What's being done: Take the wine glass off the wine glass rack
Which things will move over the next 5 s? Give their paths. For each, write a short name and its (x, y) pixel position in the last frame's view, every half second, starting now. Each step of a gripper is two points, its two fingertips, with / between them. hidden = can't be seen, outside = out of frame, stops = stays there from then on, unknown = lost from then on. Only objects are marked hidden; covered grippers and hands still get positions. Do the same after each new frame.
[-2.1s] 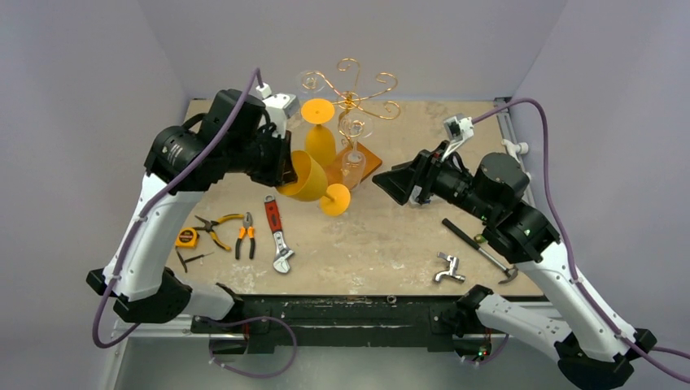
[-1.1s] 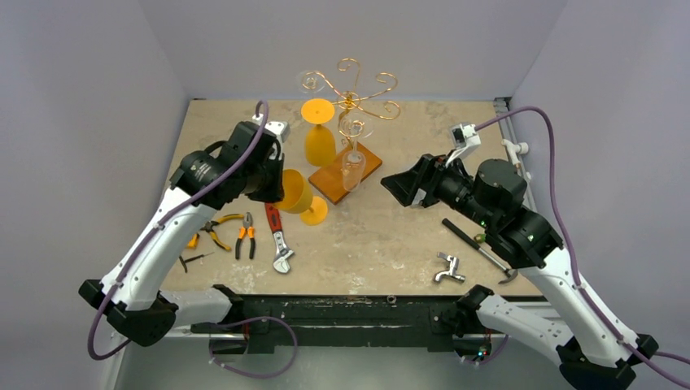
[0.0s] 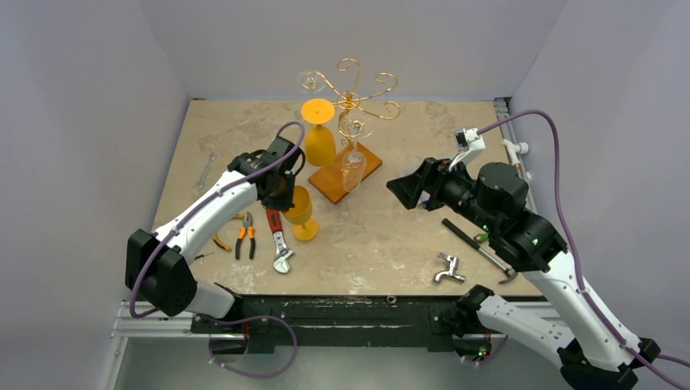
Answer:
robot's left gripper: (283, 210)/(285, 210) (282, 210)/(284, 210) (279, 210)/(286, 210) (271, 206)/(293, 208) (261, 192)/(289, 193) (255, 169)/(286, 171) (246, 170)/(278, 171) (245, 179)/(276, 182) (242, 181)/(272, 185) (247, 180)/(277, 182) (248, 174)/(278, 175)
robot's right gripper: (388, 182)/(411, 177) (387, 182)/(410, 177) (389, 183)/(412, 177) (390, 183)/(413, 178) (390, 183)/(414, 178) (392, 176)/(417, 173) (393, 175)/(414, 178) (389, 159)/(406, 168) (373, 137)/(387, 153) (386, 115)/(392, 130) (381, 118)/(385, 129)

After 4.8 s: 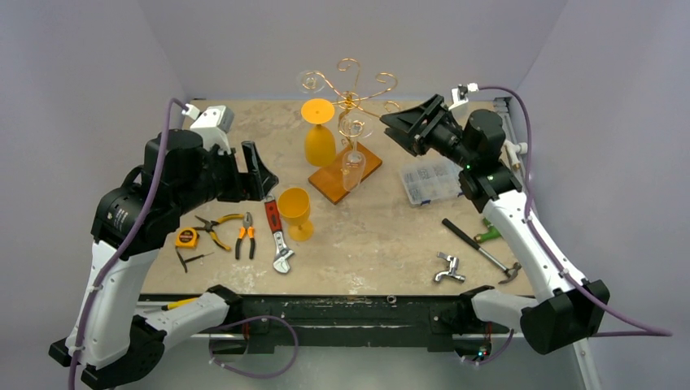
clear wine glass: (354, 156) (354, 156) (354, 156) (355, 152) (356, 148) (357, 147) (357, 147) (356, 145) stops
robot's left gripper: (246, 177)/(276, 179) (252, 171)/(282, 172) (255, 169)/(285, 172) (256, 166)/(287, 170) (255, 165)/(287, 170) (255, 165)/(286, 170) (251, 167)/(282, 171) (250, 167)/(281, 172) (249, 167)/(281, 172) (241, 163)/(280, 170) (241, 161)/(280, 168)
robot's right gripper: (382, 118)/(386, 129) (378, 122)/(382, 132) (369, 126)/(373, 133) (367, 126)/(369, 131) (365, 125)/(366, 128) (366, 126)/(366, 127) (366, 125)/(366, 126) (367, 117)/(367, 118) stops

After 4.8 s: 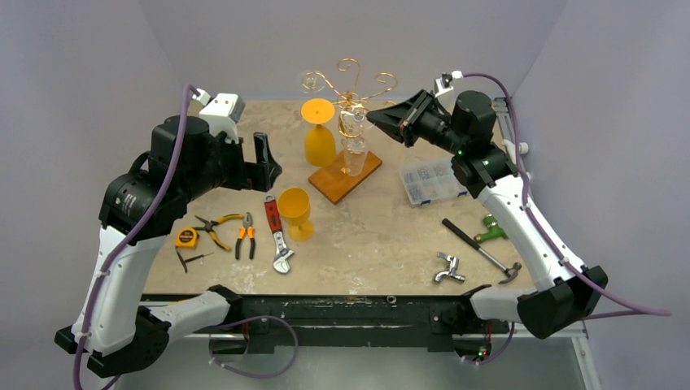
clear wine glass: (354, 142) (350, 143) (346, 143) (344, 142) (343, 140) (346, 137) (357, 136) (363, 137) (367, 140) (370, 131) (372, 134)
robot's left gripper: (241, 161)/(280, 168) (241, 161)/(280, 168) (240, 160)/(279, 167) (239, 160)/(278, 166) (237, 162)/(275, 165) (241, 163)/(278, 165) (250, 162)/(287, 163) (252, 166)/(287, 167) (254, 171)/(288, 173) (261, 160)/(296, 162) (270, 151)/(304, 153)
robot's right gripper: (368, 115)/(369, 116) (362, 118)/(363, 119) (353, 119)/(353, 120) (349, 117)/(350, 118) (346, 113)/(346, 115) (350, 111)/(350, 112) (365, 108)/(365, 109) (372, 110)/(373, 112) (374, 114)/(375, 115) (377, 105)/(377, 106) (377, 107)/(378, 109)

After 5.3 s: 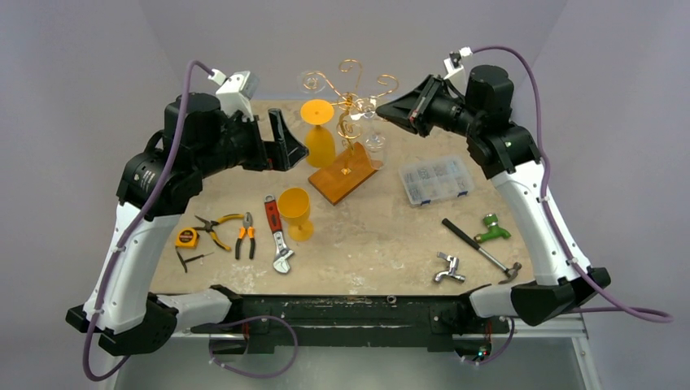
clear wine glass: (372, 136) (379, 138) (381, 140) (381, 145) (378, 139) (378, 138) (377, 138) (378, 138) (378, 148) (377, 158) (378, 162)
robot's left gripper: (273, 147)/(307, 150) (286, 140)/(316, 144) (314, 137)/(334, 140) (333, 133)/(346, 133) (352, 129)/(359, 126) (362, 132)/(368, 129) (372, 134)/(373, 134) (374, 133)/(375, 132) (375, 142)/(375, 141) (374, 152)/(374, 152) (373, 160)/(373, 159)
robot's right gripper: (378, 110)/(379, 111) (387, 115)/(388, 116) (390, 126)/(391, 127) (390, 127)/(390, 128) (390, 125)/(391, 126) (390, 125)/(390, 125) (389, 124)/(390, 125) (390, 124)/(391, 125) (393, 134)/(393, 135) (393, 142)/(395, 144) (403, 140)/(409, 147)

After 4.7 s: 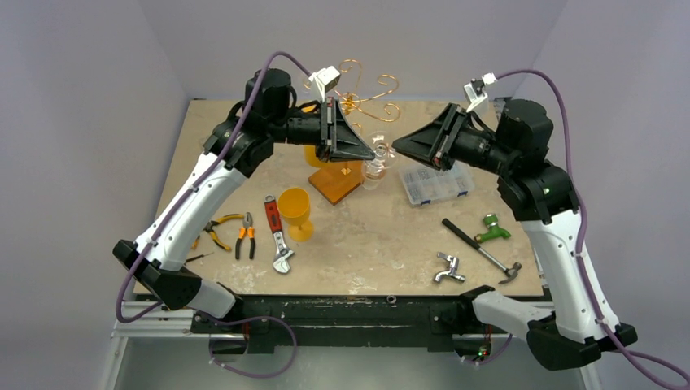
clear wine glass: (376, 162) (379, 162) (388, 160) (401, 156) (412, 151) (419, 143) (424, 133) (430, 117) (434, 108) (438, 98) (440, 92)
robot's left gripper: (374, 155)/(374, 155) (372, 164)/(373, 163) (379, 165)/(380, 165) (389, 158)/(389, 158) (399, 156)/(400, 157) (407, 156)/(408, 156) (407, 157)/(407, 160) (406, 159)/(407, 170) (397, 167)/(402, 179) (385, 156)/(393, 169) (362, 145)/(375, 159)
robot's right gripper: (395, 142)/(398, 146) (415, 136)/(421, 147) (430, 138)/(434, 159) (417, 144)/(417, 168) (409, 131)/(405, 153) (403, 135)/(402, 141) (406, 132)/(405, 135) (406, 133)/(405, 135) (410, 126)/(410, 129) (412, 126)/(413, 128) (416, 124)/(418, 125)

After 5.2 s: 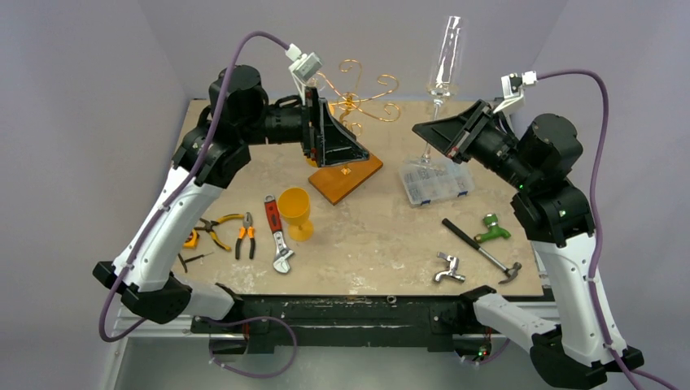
clear wine glass: (440, 90) (426, 90) (417, 91) (409, 91) (400, 92) (387, 99) (386, 101) (384, 113) (370, 137) (363, 159) (362, 164)
robot's left gripper: (356, 138)/(369, 153) (347, 115)/(361, 130) (366, 87)/(380, 97) (391, 80)/(402, 89) (402, 76)/(409, 83) (406, 80)/(410, 84) (407, 81)/(410, 85) (405, 94)/(410, 99) (392, 123)/(396, 134) (390, 148)/(389, 162) (391, 152)/(389, 167)
robot's right gripper: (416, 125)/(418, 126) (405, 127)/(406, 127) (395, 129)/(396, 128) (391, 132)/(392, 131) (386, 136)/(387, 135) (376, 145)/(377, 143) (379, 144)/(381, 140) (386, 151)/(395, 138) (401, 160)/(413, 143) (394, 147)/(406, 126) (385, 133)/(392, 109)

